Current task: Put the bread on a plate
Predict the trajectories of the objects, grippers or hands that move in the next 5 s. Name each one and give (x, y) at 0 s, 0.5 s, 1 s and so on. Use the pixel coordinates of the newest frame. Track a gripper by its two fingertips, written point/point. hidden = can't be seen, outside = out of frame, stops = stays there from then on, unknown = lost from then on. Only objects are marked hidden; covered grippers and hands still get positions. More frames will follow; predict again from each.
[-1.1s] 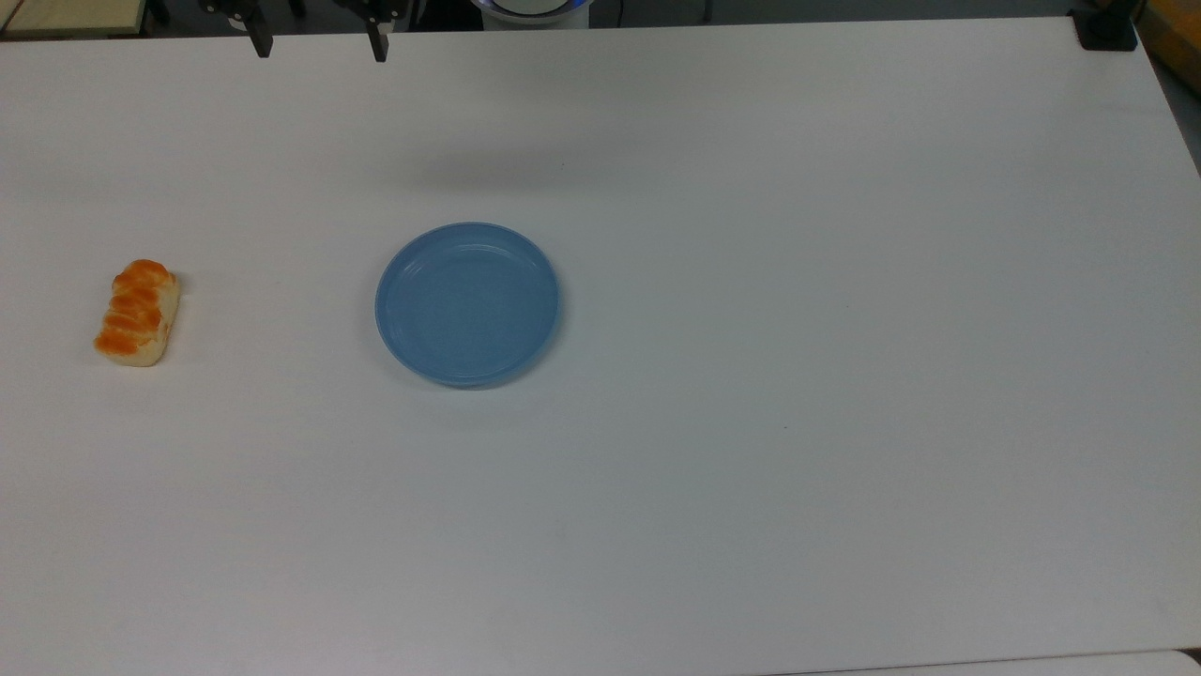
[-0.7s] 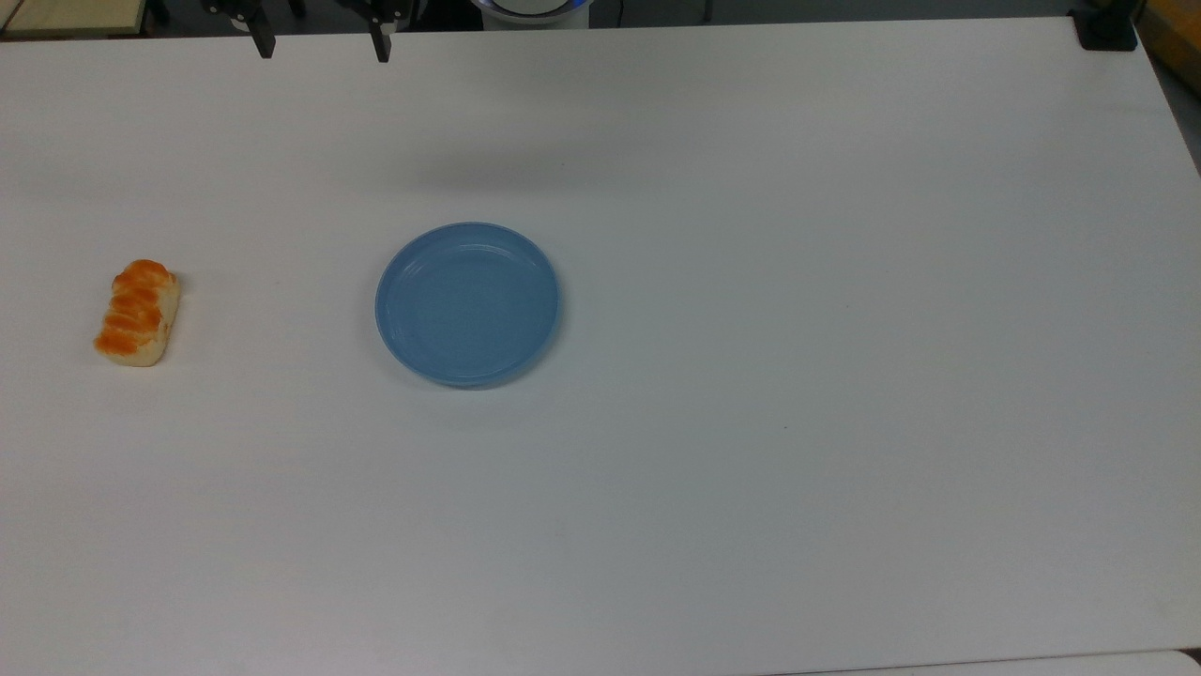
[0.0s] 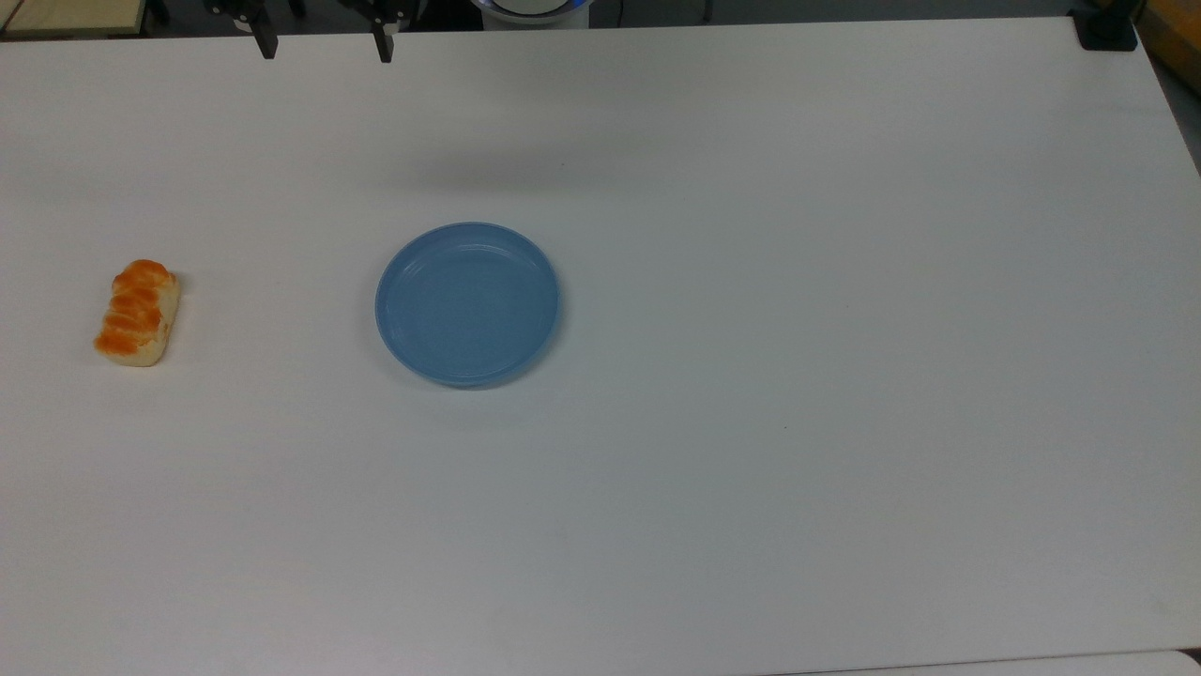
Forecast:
gripper: (276, 53)/(381, 56) (274, 48)/(380, 51) (266, 46)/(372, 50) (197, 24)/(298, 35) (134, 58)/(226, 81) (68, 164)/(160, 179) (61, 253)/(153, 255) (96, 275)/(175, 278) (96, 293)/(173, 303) (127, 316)/(176, 325) (139, 303)/(177, 307)

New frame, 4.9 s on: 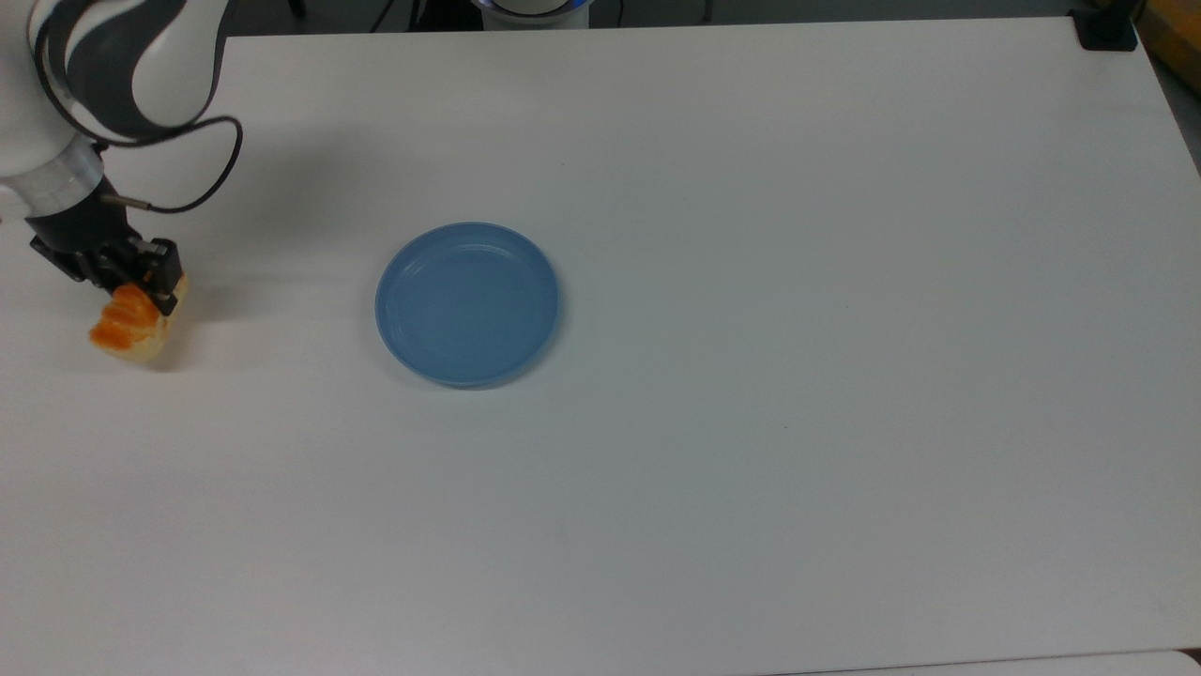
orange-topped bread loaf: (137, 310) (215, 232) (331, 175) (403, 222) (438, 273) (455, 299) (464, 304) stops
gripper: (130, 310)/(167, 315) (194, 224)/(236, 224) (326, 157)/(371, 159) (401, 212)/(442, 218) (421, 264)/(460, 272) (441, 299)/(479, 308) (429, 293)/(497, 309) (408, 273)/(487, 292) (329, 93)/(423, 107) (312, 38)/(414, 47) (312, 47)/(417, 45)

